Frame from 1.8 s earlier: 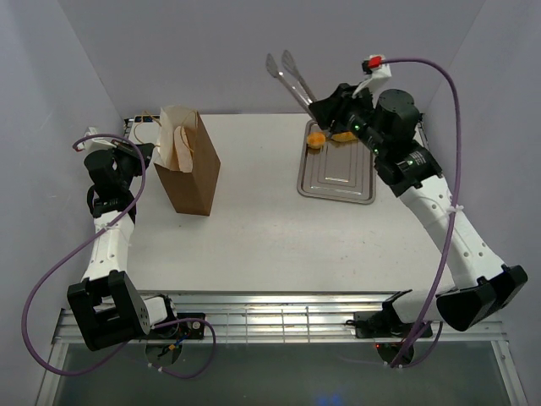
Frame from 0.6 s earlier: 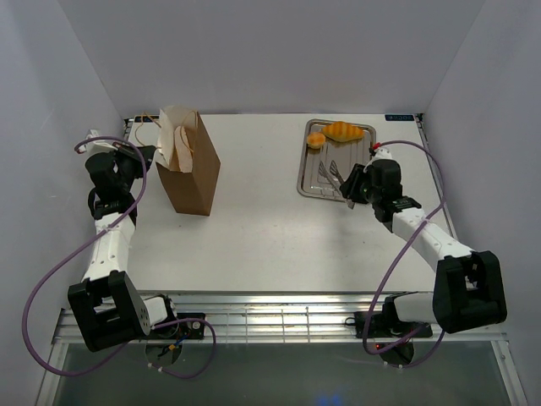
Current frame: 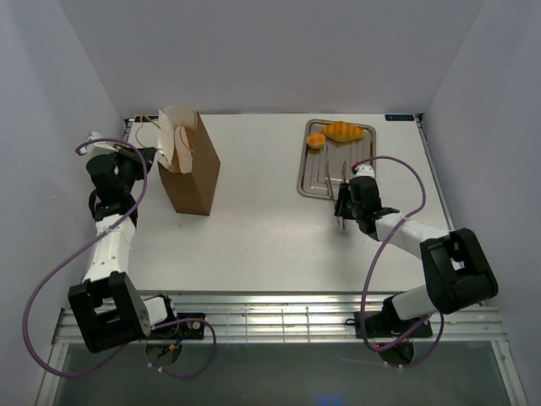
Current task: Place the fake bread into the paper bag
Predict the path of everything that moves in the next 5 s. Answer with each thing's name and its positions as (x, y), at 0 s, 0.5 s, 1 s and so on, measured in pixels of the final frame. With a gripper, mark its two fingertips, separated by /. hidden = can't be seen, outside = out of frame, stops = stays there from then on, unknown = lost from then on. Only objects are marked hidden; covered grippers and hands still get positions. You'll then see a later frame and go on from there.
round bread bun: (316, 140) (316, 140) (316, 140) (316, 140) (316, 140) (316, 140) (316, 140) (316, 134) (293, 119) (194, 93) (165, 126)
metal tongs: (339, 194) (336, 199) (336, 197) (340, 185) (344, 169) (341, 163) (336, 159) (335, 152) (321, 141) (248, 122) (216, 147)
robot's right gripper: (336, 206)/(346, 207) (332, 210)/(344, 211) (331, 212)/(342, 213) (341, 183)/(347, 184) (352, 170)/(356, 174) (343, 170)/(348, 175) (338, 167)/(343, 173) (338, 162)/(341, 166) (333, 147)/(336, 149) (267, 137)/(270, 134) (230, 170)/(234, 167)

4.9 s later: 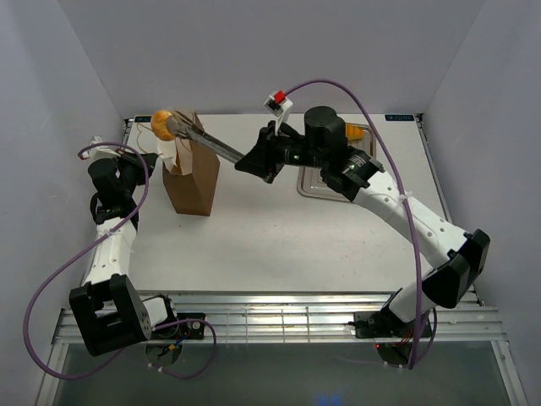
round bread bun: (164, 125) (170, 131) (174, 137) (181, 155) hidden hidden hidden hidden hidden hidden hidden
metal tongs: (216, 146) (216, 151) (216, 155) (216, 156) (210, 149) (289, 98) (368, 128) (363, 156) (340, 161) (332, 161) (331, 158)
robot's left gripper: (155, 154)/(155, 154) (152, 155)/(157, 149) (143, 154)/(157, 137) (124, 150)/(138, 127) (119, 162)/(131, 136) (120, 172)/(131, 146) (123, 173)/(133, 147) (125, 173)/(135, 146) (131, 173)/(140, 146) stops
robot's right gripper: (235, 164)/(238, 161) (229, 171)/(233, 168) (230, 173)/(235, 170) (227, 175)/(234, 170) (223, 173)/(232, 166) (280, 115)/(292, 110) (376, 149)/(384, 151) (363, 163)/(365, 169) (339, 167)/(338, 175) (335, 163)/(334, 171) (331, 163)/(330, 172)

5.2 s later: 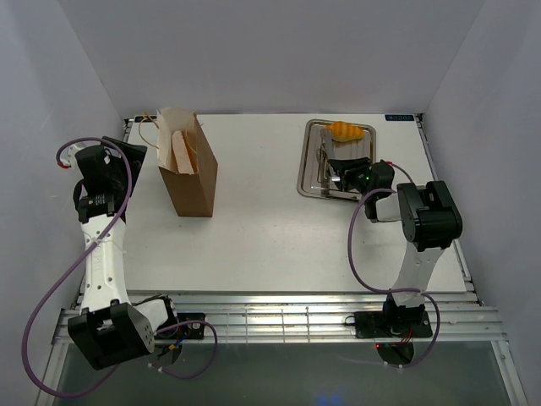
croissant: (342, 131) (343, 131) (344, 129) (344, 129) (342, 132) (339, 132) (334, 131) (323, 133) (278, 122) (209, 129) (169, 136)
metal tongs: (330, 156) (330, 151) (330, 151) (330, 154) (330, 157) (331, 164) (330, 171) (329, 180) (302, 176) (255, 183) (219, 186)
robot's left gripper: (135, 174)/(144, 147) (135, 174)/(144, 148) (136, 174)/(145, 148) (137, 174)/(145, 148) (137, 174)/(145, 148) (136, 174)/(145, 147) (135, 174)/(144, 147) (138, 184)/(146, 158) (135, 185)/(145, 159) (136, 187)/(146, 162) (136, 189)/(147, 164)
robot's right gripper: (329, 160)/(329, 169) (328, 153)/(327, 162) (327, 155)/(326, 164) (329, 156)/(327, 161) (330, 161)/(329, 165) (329, 168)/(328, 172) (330, 178)/(331, 181) (333, 195)/(336, 197) (312, 187)/(316, 186) (268, 200)/(271, 196) (234, 199)/(238, 195)

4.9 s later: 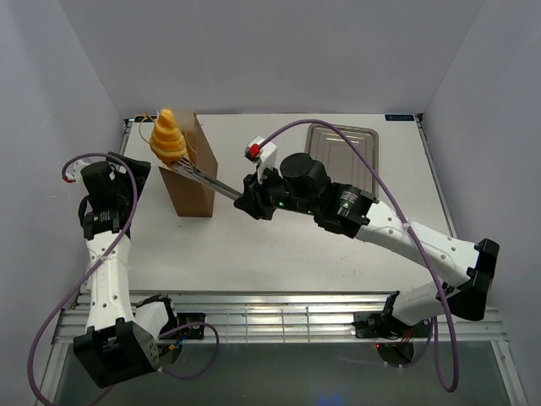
croissant: (168, 138) (171, 127) (173, 126) (173, 126) (172, 123) (177, 160) stops
metal tongs: (220, 188) (217, 173) (219, 173) (219, 173) (220, 172) (218, 168) (222, 168) (249, 173) (297, 160) (289, 181) (282, 183)
robot's right gripper: (236, 202)/(240, 197) (230, 189)/(234, 185) (231, 188)/(236, 184) (231, 188)/(236, 184) (231, 187)/(239, 181) (230, 187)/(239, 180) (230, 189)/(238, 182) (262, 195)/(270, 187) (301, 179)/(311, 175) (290, 194)/(299, 191) (282, 196)/(291, 195)

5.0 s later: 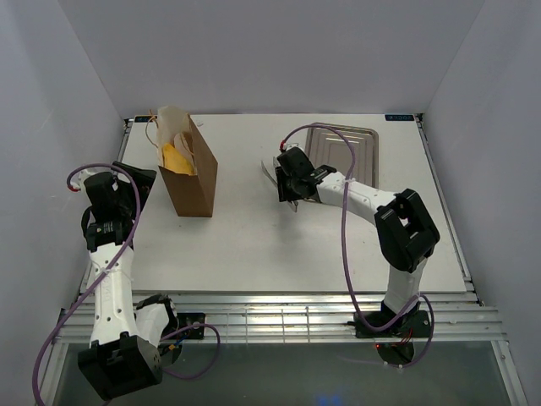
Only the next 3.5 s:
robot's left gripper: (143, 197)/(153, 172) (144, 197)/(154, 172) (145, 197)/(155, 172) (154, 181)/(166, 162) (187, 205)/(193, 193) (211, 217)/(206, 212) (245, 247)/(235, 261) (224, 256)/(213, 288)
robot's right gripper: (281, 196)/(291, 195) (277, 208)/(288, 206) (268, 207)/(290, 203) (279, 195)/(302, 190) (310, 222)/(333, 218) (323, 235)/(341, 232) (324, 243)/(341, 241) (323, 245)/(340, 243)

